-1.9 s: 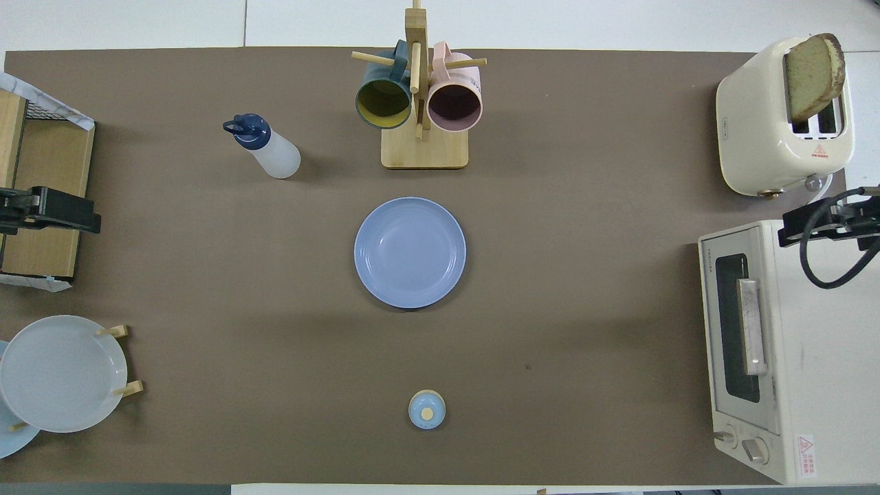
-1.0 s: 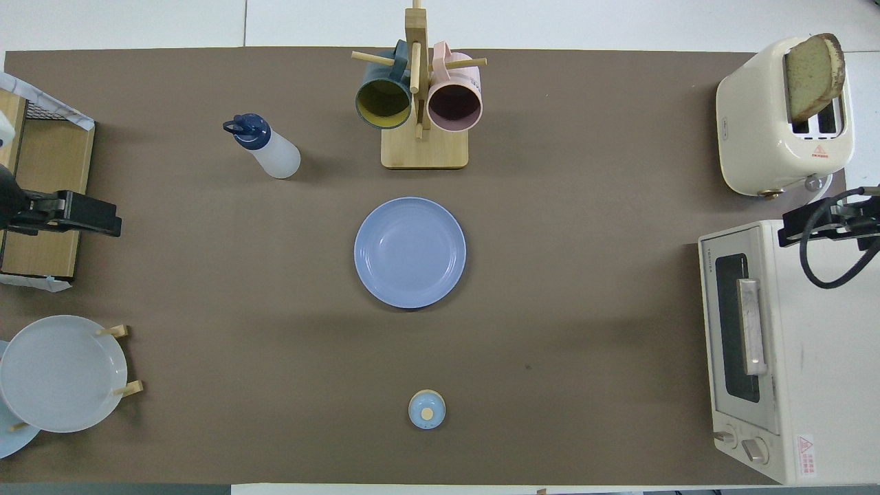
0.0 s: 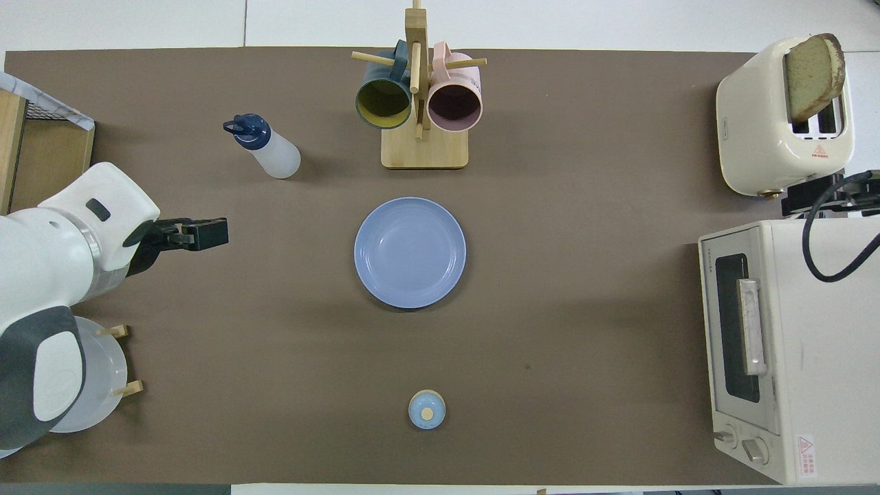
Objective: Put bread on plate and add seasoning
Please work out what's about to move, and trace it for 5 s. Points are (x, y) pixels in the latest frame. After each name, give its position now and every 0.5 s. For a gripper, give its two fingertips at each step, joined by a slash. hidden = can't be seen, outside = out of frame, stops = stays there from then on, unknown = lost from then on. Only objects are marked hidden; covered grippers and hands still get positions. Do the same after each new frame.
slice of bread: (811, 81) (811, 81) (811, 81) (811, 81) (811, 81) (811, 79) (795, 76) (686, 112) (519, 183) (459, 214) (408, 241)
robot's left gripper: (220, 223)/(156, 222) (255, 229)/(197, 227) (282, 223)/(231, 220) (295, 221)/(246, 219) (303, 216)/(256, 214) (308, 210)/(261, 209) (304, 196)/(256, 196) (305, 178)/(255, 180) (293, 163)/(242, 165) (290, 146)/(239, 147) (288, 139)/(237, 140)
robot's right gripper: (864, 206)/(788, 206) (855, 119)/(783, 121) (862, 87)/(793, 89) (872, 80)/(804, 84) (850, 78)/(797, 83) (841, 61)/(833, 63) (848, 47)/(841, 49) (714, 82)/(707, 85) (530, 167)/(524, 169) (408, 227)/(403, 228) (411, 238)/(407, 238)

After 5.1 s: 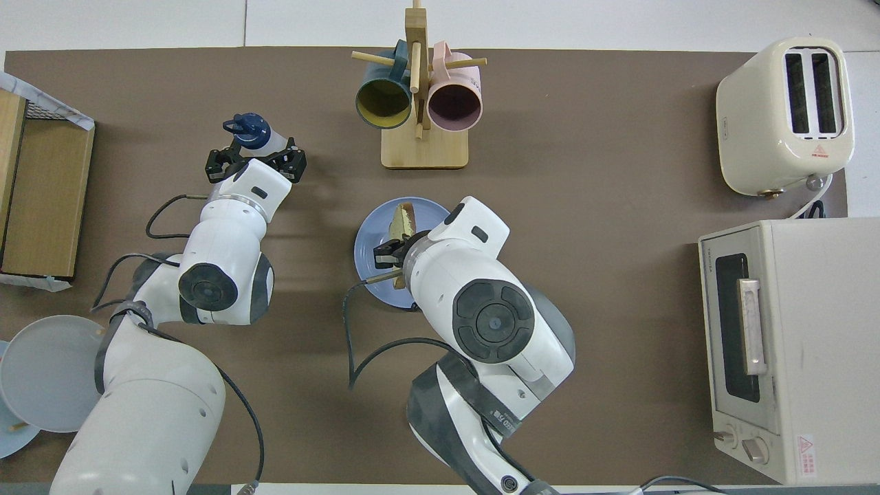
slice of bread: (401, 245) (402, 246) (419, 247) (438, 244) (434, 249) (432, 250) (432, 250) (434, 249) (426, 248) stops
squeeze bottle with blue cap: (267, 147) (267, 142) (268, 139) (269, 139) (263, 128) (258, 112) (250, 100) (248, 95) (240, 91) (219, 86) (186, 105)
robot's left gripper: (290, 140)/(240, 140) (291, 135)/(242, 136) (299, 135)/(252, 136) (291, 132)/(263, 132) (280, 118)/(256, 118) (276, 106)/(253, 106) (270, 99)/(245, 100) (272, 97)/(246, 98) (263, 96)/(237, 97) (247, 95)/(220, 96) (217, 119)/(188, 115)
robot's right gripper: (411, 239)/(407, 240) (415, 245)/(411, 246) (448, 242)/(444, 242) (470, 236)/(467, 236) (462, 250)/(458, 249) (459, 251)/(455, 251) (459, 245)/(454, 245) (455, 243)/(451, 242) (442, 245)/(438, 244) (445, 251)/(441, 250) (454, 254)/(438, 253)

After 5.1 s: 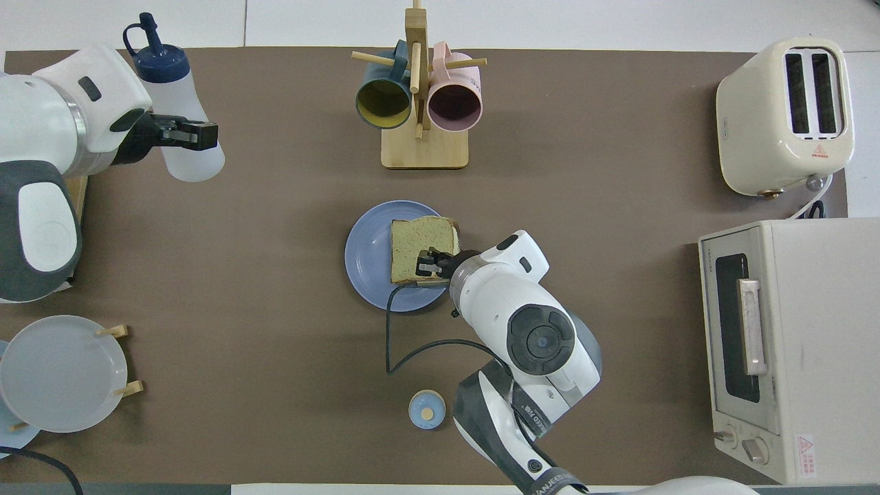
squeeze bottle with blue cap: (177, 110) (156, 148) (145, 187) (171, 219) (202, 246) (232, 264) (240, 271) stops
robot's left gripper: (210, 128)/(181, 123) (184, 172)/(158, 157) (167, 215)/(148, 191) (182, 250)/(172, 221) (205, 280)/(201, 249) (228, 297)/(227, 265) (243, 300)/(241, 269) (246, 302)/(243, 270) stops
robot's right gripper: (458, 254)/(431, 252) (460, 249)/(409, 243) (463, 231)/(406, 220) (464, 196)/(402, 173) (415, 188)/(360, 158) (337, 230)/(272, 199) (328, 237)/(271, 211) (313, 251)/(261, 232) (313, 251)/(268, 234) (304, 259)/(270, 247) (295, 256)/(278, 250)

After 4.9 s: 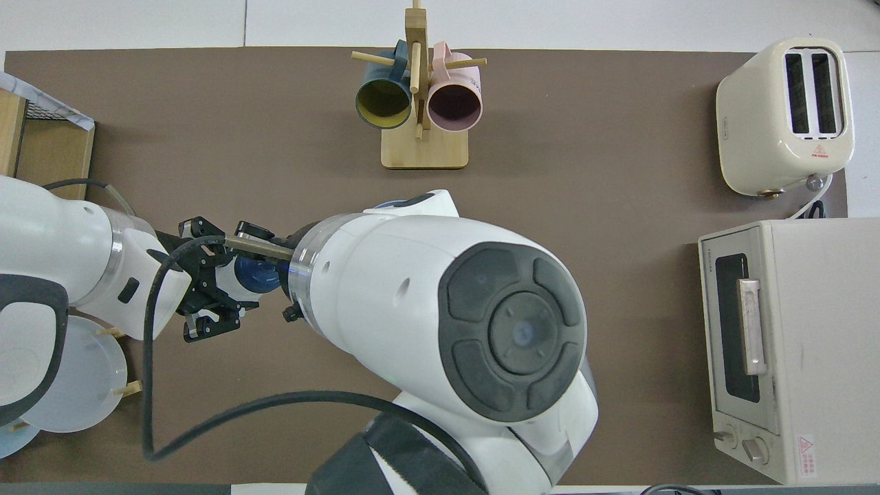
squeeze bottle with blue cap: (243, 274) (244, 274) (246, 273) (249, 270) (247, 271) (248, 270) (252, 256) (248, 233) (241, 211) (229, 194) (210, 182)
robot's left gripper: (251, 303)/(248, 272) (252, 303)/(249, 272) (252, 303)/(249, 272) (253, 300)/(250, 269) (253, 300)/(249, 269) (253, 301)/(249, 270) (260, 288)/(252, 259) (263, 260)/(248, 234) (262, 230)/(241, 209) (256, 205)/(232, 189) (240, 187)/(214, 175)
robot's right gripper: (295, 256)/(278, 250) (294, 256)/(279, 250) (291, 253)/(284, 251) (295, 231)/(291, 229) (306, 207)/(299, 202) (403, 194)/(343, 163) (621, 167)/(550, 154) (704, 201)/(626, 196) (784, 199)/(705, 202) (810, 213)/(731, 217) (816, 223)/(738, 228)

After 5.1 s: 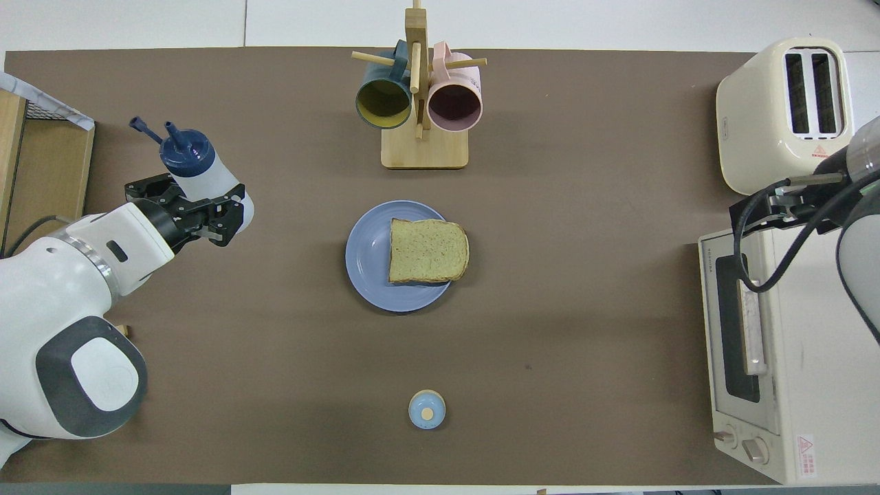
squeeze bottle with blue cap: (208, 180) (202, 184) (233, 198) (247, 201) (248, 192) (253, 180) (266, 177) (272, 178) (274, 181) (275, 183) (264, 184)
robot's left gripper: (238, 185)/(211, 174) (233, 183)/(205, 175) (257, 188)/(229, 181) (269, 193)/(243, 188) (269, 182)/(243, 179) (271, 173)/(246, 171) (282, 172)/(258, 169) (289, 173)/(265, 170) (290, 175)/(267, 172) (303, 185)/(254, 179) (300, 189)/(252, 184)

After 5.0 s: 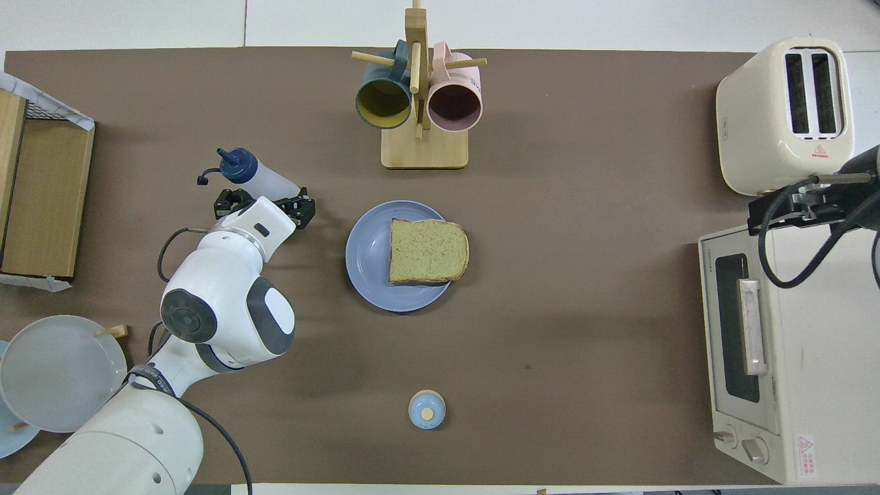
robot's left gripper: (300, 189)/(252, 184) (296, 193)/(247, 188) (297, 194)/(248, 189) (298, 208)/(249, 203) (312, 234)/(262, 226) (336, 244)/(286, 236) (361, 240)/(312, 232) (341, 207)/(294, 204) (268, 199)/(215, 192) (143, 243)/(76, 230) (75, 295)/(2, 283)

